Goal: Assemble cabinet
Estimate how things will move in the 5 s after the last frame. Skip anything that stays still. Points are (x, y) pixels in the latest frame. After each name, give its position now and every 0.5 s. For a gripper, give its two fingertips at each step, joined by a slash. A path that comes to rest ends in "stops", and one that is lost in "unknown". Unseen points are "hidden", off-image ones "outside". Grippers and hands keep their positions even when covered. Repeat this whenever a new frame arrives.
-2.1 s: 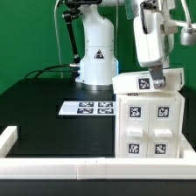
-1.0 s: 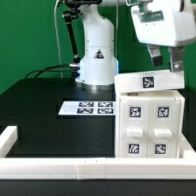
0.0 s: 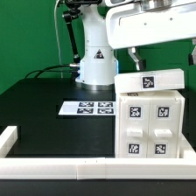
white cabinet door with handle: (134, 130) (134, 130) (134, 130) (134, 130) (134, 130) (134, 130) (133, 130) (135, 129) (137, 129) (138, 129) (138, 129)
white cabinet door with handle: (163, 130) (163, 130) (163, 130) (163, 130) (163, 130) (163, 130) (162, 130) (163, 130) (165, 129) stops
gripper: (145, 69)/(188, 64) (141, 71)/(185, 64) (139, 73)/(174, 64) (142, 75)/(161, 66) (147, 81)/(156, 73) (147, 84)/(154, 78) (140, 84)/(158, 78) (135, 84)/(164, 79) (135, 83)/(166, 80) (137, 82)/(166, 81) (140, 82)/(161, 82)

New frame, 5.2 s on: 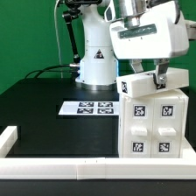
gripper: (142, 81)/(159, 83) (147, 80)/(154, 84) (152, 79)/(149, 85) (156, 79)/(147, 86) (159, 71)/(150, 78) (160, 68)/(155, 74) (147, 70)/(173, 70) (140, 72)/(180, 67) (143, 73)/(187, 66) (143, 77)/(179, 68) (140, 82)/(171, 72)

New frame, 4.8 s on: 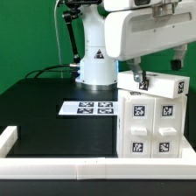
gripper: (143, 80)/(174, 70) (137, 86)/(168, 76) (140, 84)/(164, 78) (137, 83)/(167, 79) (138, 82)/(167, 80) (139, 81)/(166, 81) (145, 80)/(163, 83) (150, 79)/(160, 83) (156, 78)/(154, 83) (158, 79)/(149, 84) (161, 76)/(149, 83)

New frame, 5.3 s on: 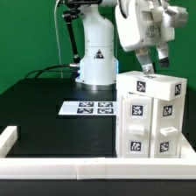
gripper: (163, 68)/(151, 74) (158, 69)/(158, 74) (150, 71)/(176, 72) (142, 72)/(182, 70) (141, 75)/(185, 69) (141, 77)/(177, 68) (138, 80)/(172, 71) (135, 88)/(168, 79) (139, 87)/(163, 81) (137, 85)/(166, 82) (138, 82)/(167, 83)

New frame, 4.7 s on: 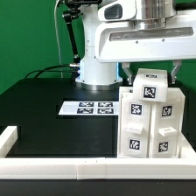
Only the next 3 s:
white rectangular cabinet top: (151, 85) (151, 84) (154, 84) (158, 83) (156, 83) (152, 84) (148, 84)
white cabinet body: (151, 123) (151, 123) (152, 123) (153, 122) (153, 122) (149, 125) (147, 126)
white cabinet door with handle: (135, 127) (136, 126) (137, 126) (138, 125) (136, 125) (126, 129) (119, 132)
white cabinet door with handle: (166, 129) (166, 129) (167, 129) (180, 130) (181, 132) (176, 132) (172, 133)
gripper: (137, 84)/(166, 83) (139, 82)/(167, 84) (144, 80)/(166, 85) (151, 79)/(162, 85) (154, 78)/(156, 85) (155, 73)/(158, 80) (158, 61)/(164, 67)

